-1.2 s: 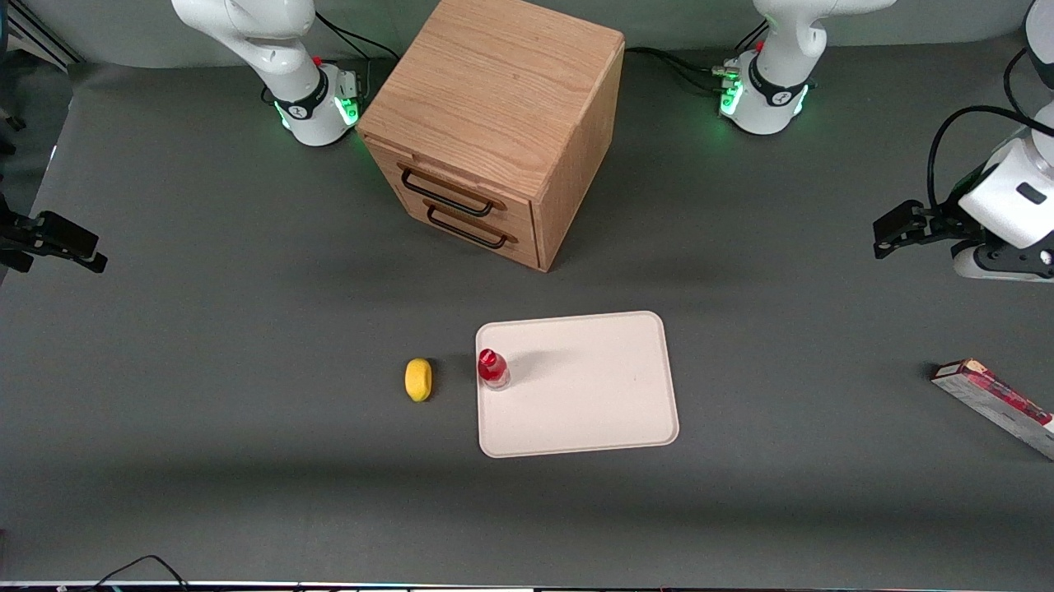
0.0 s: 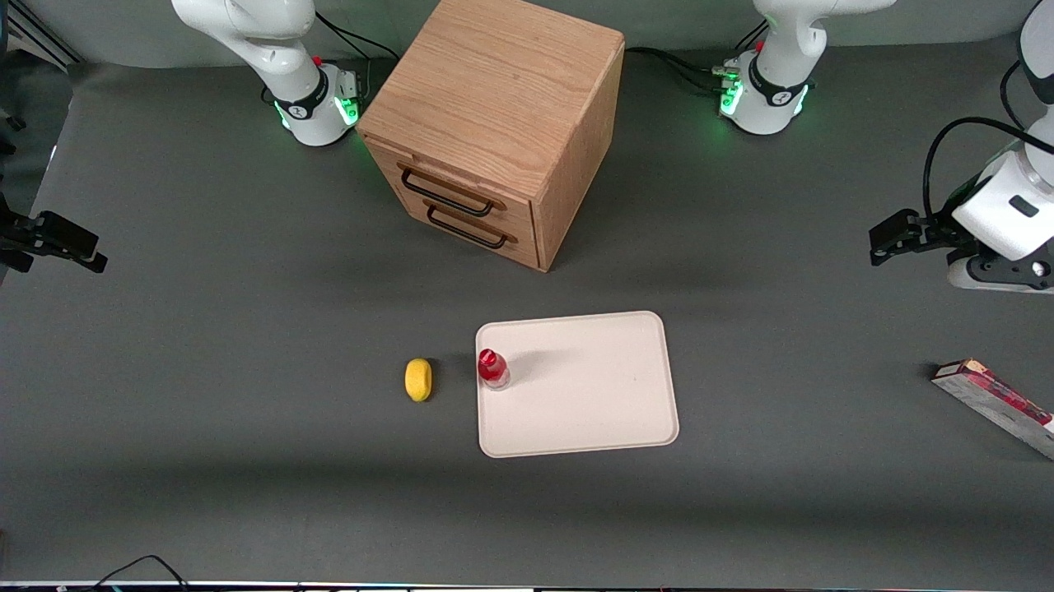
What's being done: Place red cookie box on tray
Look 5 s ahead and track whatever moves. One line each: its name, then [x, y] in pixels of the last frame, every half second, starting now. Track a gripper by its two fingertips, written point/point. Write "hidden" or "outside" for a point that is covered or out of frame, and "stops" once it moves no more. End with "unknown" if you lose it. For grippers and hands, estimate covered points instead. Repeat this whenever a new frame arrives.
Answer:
red cookie box: [1006, 411] [1006, 411] [1006, 411] [1006, 411] [1006, 411] [1006, 411] [1006, 411] [1006, 411] [1011, 413] [1021, 416] [1046, 407]
gripper: [875, 260]/[946, 264] [899, 273]/[972, 273] [967, 304]/[1039, 295] [1052, 358]/outside [1028, 396]/outside [1030, 409]/outside [1021, 418]/outside [1005, 423]/[1042, 401] [1013, 429]/[1029, 419] [1027, 432]/[1035, 430] [1048, 423]/outside

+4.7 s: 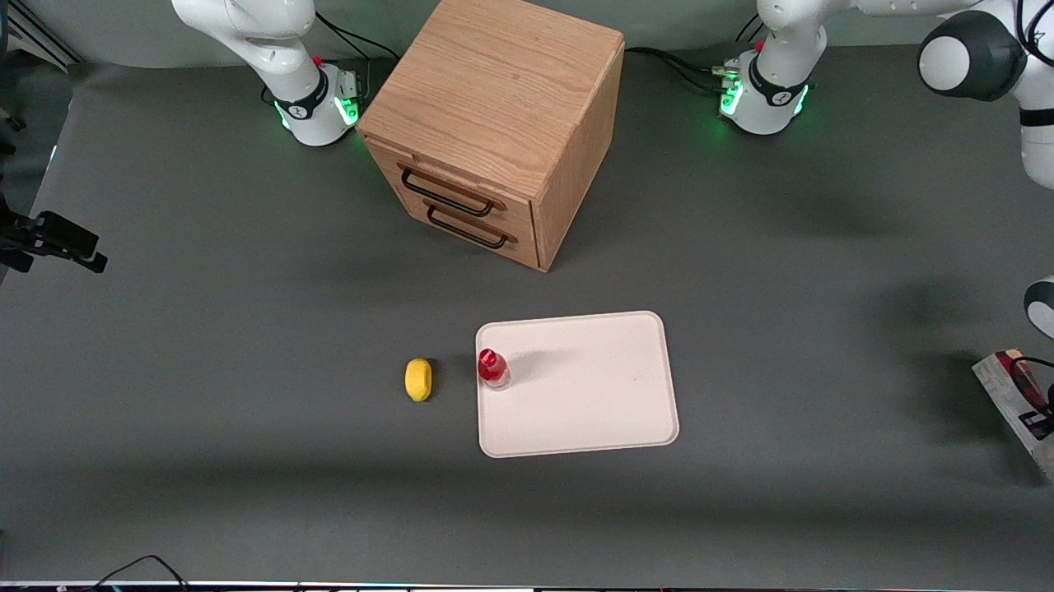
red cookie box: [1029, 418] [1052, 397] [1048, 330] [930, 308] [759, 300] [673, 332] [637, 359] stops
gripper: [1036, 435]/[1043, 433] outside [1049, 343]/outside [925, 334]/[932, 334] [743, 316]/[750, 315] [652, 343]/[657, 342] [628, 366]/[633, 365] [629, 372]/[633, 372] [629, 374]/[636, 373] [618, 382]/[660, 376] [621, 391]/[667, 383]

